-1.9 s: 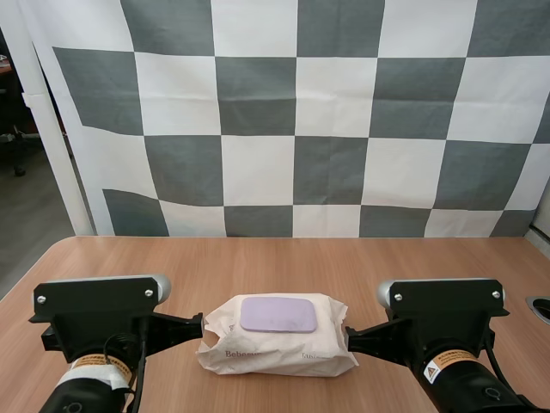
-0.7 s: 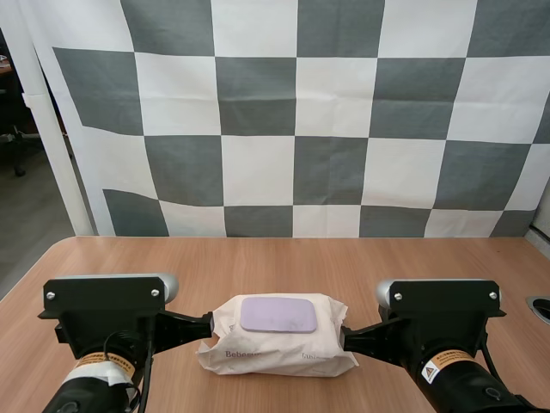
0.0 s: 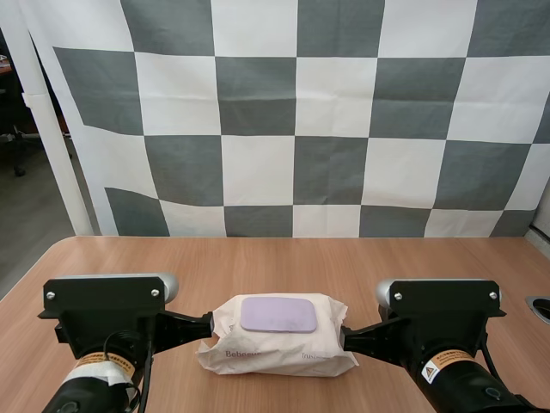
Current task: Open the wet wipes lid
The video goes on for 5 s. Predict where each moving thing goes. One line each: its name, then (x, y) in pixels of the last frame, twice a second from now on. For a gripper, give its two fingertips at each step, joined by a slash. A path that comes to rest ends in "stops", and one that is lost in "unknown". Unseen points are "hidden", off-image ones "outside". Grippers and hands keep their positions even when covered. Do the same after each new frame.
robot's left gripper: (162, 288)/(162, 288) (162, 288)/(162, 288) (162, 288)/(162, 288) (162, 288)/(162, 288) (162, 288)/(162, 288) (162, 288)/(162, 288) (162, 288)/(162, 288) (162, 288)/(162, 288) (162, 288)/(162, 288) (162, 288)/(162, 288) (148, 258)/(148, 258)
robot's right gripper: (387, 307)/(387, 307) (387, 307)/(387, 307) (387, 307)/(387, 307) (387, 307)/(387, 307) (387, 307)/(387, 307) (387, 307)/(387, 307) (387, 307)/(387, 307) (387, 307)/(387, 307) (387, 307)/(387, 307) (387, 307)/(387, 307) (393, 277)/(393, 277)

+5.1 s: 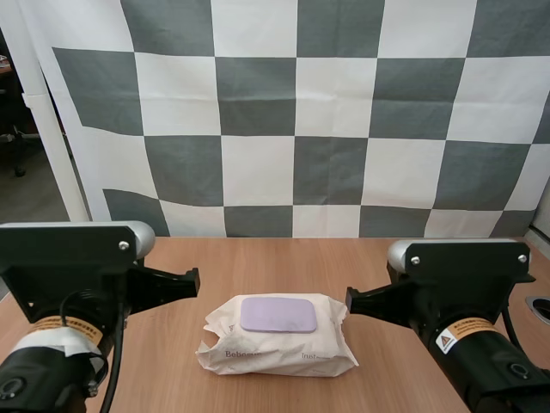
wet wipes pack: (278, 336) (278, 336) (278, 336) (278, 336) (279, 336) (290, 335) (307, 331) stops
purple wipes lid: (278, 314) (278, 314) (278, 314) (278, 314) (280, 314) (291, 313) (311, 305) stops
robot's left gripper: (141, 240)/(141, 240) (120, 196)/(120, 196) (153, 242)/(153, 242) (194, 303)/(229, 333) (216, 334)/(244, 372) (254, 355)/(258, 360) (273, 339)/(274, 340) stops
robot's right gripper: (396, 261)/(396, 261) (416, 190)/(416, 190) (405, 163)/(405, 163) (356, 289)/(391, 256) (356, 293)/(390, 255) (356, 295)/(388, 255) (334, 305)/(356, 263) (325, 317)/(338, 275) (322, 321)/(335, 280) (317, 327)/(329, 290) (318, 304)/(318, 303)

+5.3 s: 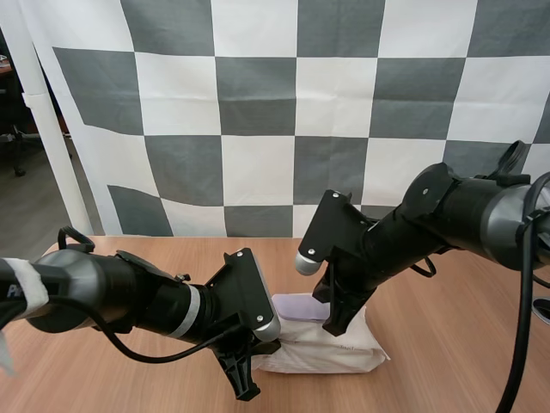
wet wipes pack: (308, 335) (308, 335) (308, 335) (308, 335) (308, 335) (307, 334) (305, 335) (311, 342) (315, 347) (314, 347) (306, 342)
purple wipes lid: (309, 307) (309, 307) (309, 307) (309, 306) (309, 306) (308, 305) (307, 290) (314, 293) (317, 301) (320, 298) (316, 290)
robot's left gripper: (274, 345)/(275, 346) (274, 344)/(274, 346) (274, 345)/(274, 346) (273, 345)/(274, 346) (273, 345)/(274, 346) (273, 345)/(274, 346) (274, 346)/(274, 348) (274, 348)/(274, 349) (272, 345)/(272, 346) (269, 341)/(270, 342) (259, 327)/(261, 331)
robot's right gripper: (320, 295)/(320, 294) (324, 352)/(333, 307) (320, 343)/(329, 296) (318, 342)/(328, 299) (318, 335)/(325, 305) (318, 316)/(319, 313) (318, 287)/(318, 286) (317, 282)/(317, 281) (314, 290)/(314, 290) (312, 296)/(312, 296) (339, 250)/(339, 250)

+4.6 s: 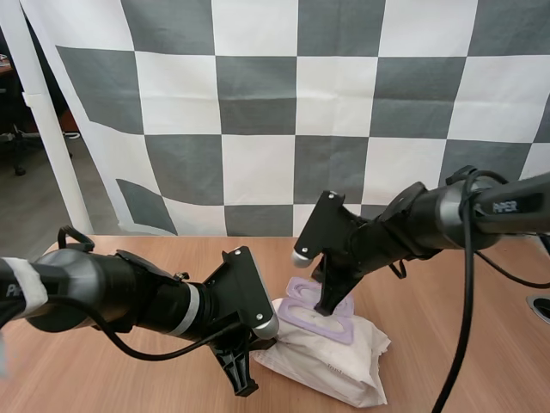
wet wipes pack: (314, 348) (304, 341) stops
purple wipes lid: (321, 296) (315, 288) stops
robot's left gripper: (269, 341)/(270, 342) (256, 319)/(264, 337) (254, 271)/(271, 314) (249, 174)/(280, 225) (195, 144)/(196, 144) (157, 184)/(157, 184) (152, 239)/(152, 239) (169, 256)/(170, 256) (167, 295)/(167, 295) (160, 296)/(160, 296) (160, 296)/(160, 296)
robot's right gripper: (318, 279)/(318, 279) (348, 251)/(348, 251) (380, 244)/(380, 244) (374, 231)/(374, 231) (388, 189)/(388, 189) (406, 181)/(406, 181) (399, 241)/(399, 241) (398, 250)/(398, 250) (382, 285)/(382, 285) (383, 308)/(383, 308) (383, 307)/(383, 307)

